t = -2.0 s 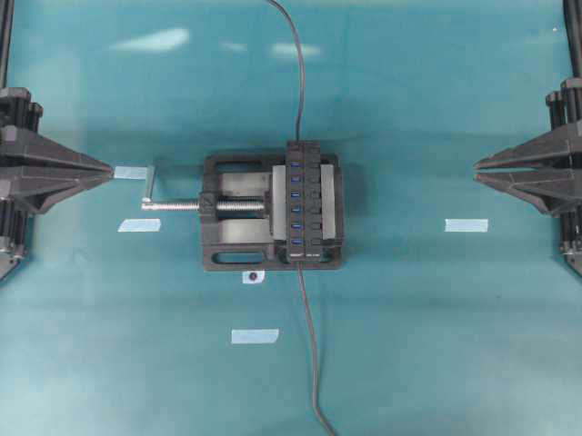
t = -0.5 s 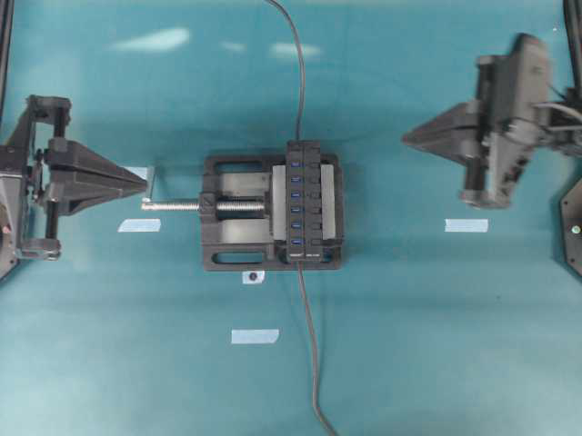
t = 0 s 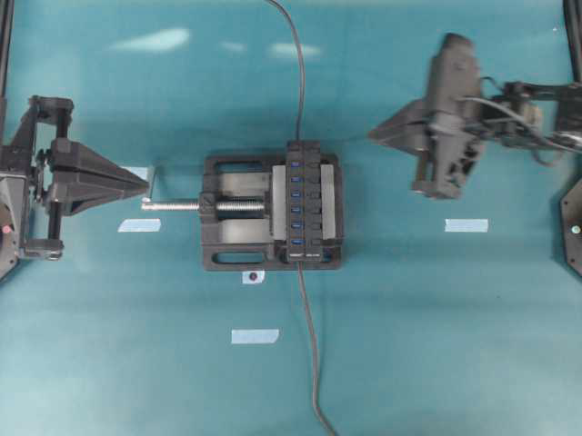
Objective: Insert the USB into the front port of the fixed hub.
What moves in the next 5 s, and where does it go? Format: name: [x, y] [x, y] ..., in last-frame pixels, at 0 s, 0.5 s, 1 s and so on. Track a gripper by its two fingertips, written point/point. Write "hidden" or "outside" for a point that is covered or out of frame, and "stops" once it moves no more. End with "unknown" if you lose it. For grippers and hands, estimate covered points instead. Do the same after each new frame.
left gripper: [149, 184]/[149, 189] [146, 184]/[146, 189] [143, 183]/[143, 188] [139, 182]/[139, 186] [136, 181]/[136, 184] stops
right gripper: [367, 134]/[367, 137] [328, 134]/[328, 137] [315, 136]/[315, 139] [307, 137]/[307, 141] [308, 128]/[306, 151] [307, 118]/[300, 166] [301, 124]/[294, 165] [296, 130]/[287, 164] [294, 138]/[290, 158] [291, 146]/[290, 153] [289, 146]/[289, 152]

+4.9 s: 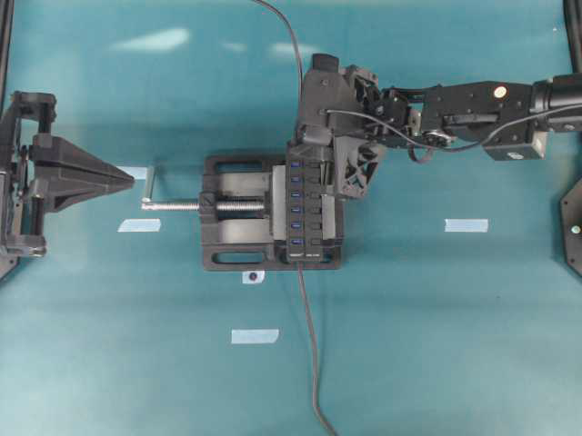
black USB plug with cable: [296, 147] [292, 143] [294, 157] [294, 175] [293, 196] [295, 213] [297, 229] [297, 234] stops
left gripper: [135, 180]/[135, 183] [133, 179]/[133, 183] [131, 178]/[131, 182] [126, 176]/[126, 181] [123, 174]/[123, 179] stops
right gripper: [289, 147]/[289, 153] [286, 143]/[286, 148] [287, 157]/[287, 162] [286, 175]/[286, 180] [286, 196]/[286, 201] [288, 213]/[288, 219] [291, 229]/[291, 234] [290, 234]/[290, 239] stops

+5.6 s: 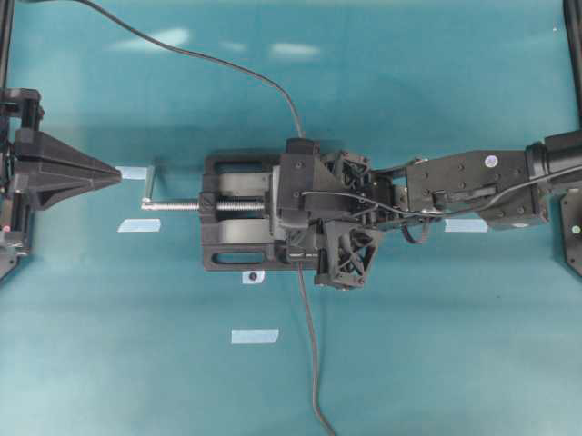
left gripper: [121, 173]/[121, 178] [121, 173]/[121, 178] [121, 173]/[121, 178] [121, 173]/[121, 178] [121, 173]/[121, 178] [121, 173]/[121, 178] [115, 172]/[115, 177] [108, 171]/[108, 175] [109, 172]/[109, 176] [109, 173]/[109, 177] [109, 177]/[109, 182]
right gripper: [288, 238]/[288, 243] [289, 238]/[289, 244] [289, 239]/[289, 244] [289, 239]/[289, 244] [289, 239]/[289, 244] [290, 235]/[289, 250] [291, 219]/[289, 251] [292, 202]/[288, 251] [305, 187]/[301, 236] [320, 175]/[314, 225] [332, 169]/[326, 219]

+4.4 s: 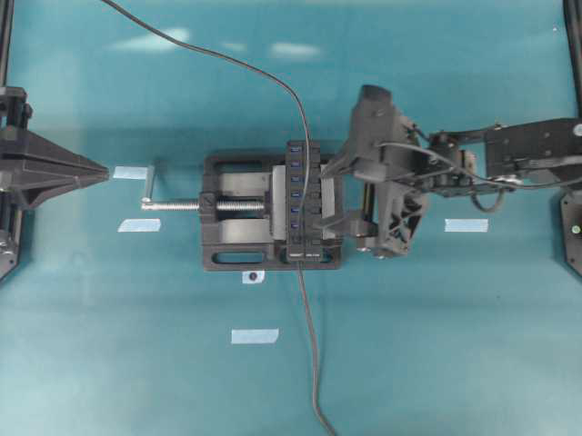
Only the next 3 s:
right gripper: [317, 176]/[312, 226] [329, 170]/[323, 219] [340, 168]/[335, 217] [342, 169]/[338, 218] [350, 169]/[346, 217] [353, 169]/[350, 217] [356, 171]/[353, 218]

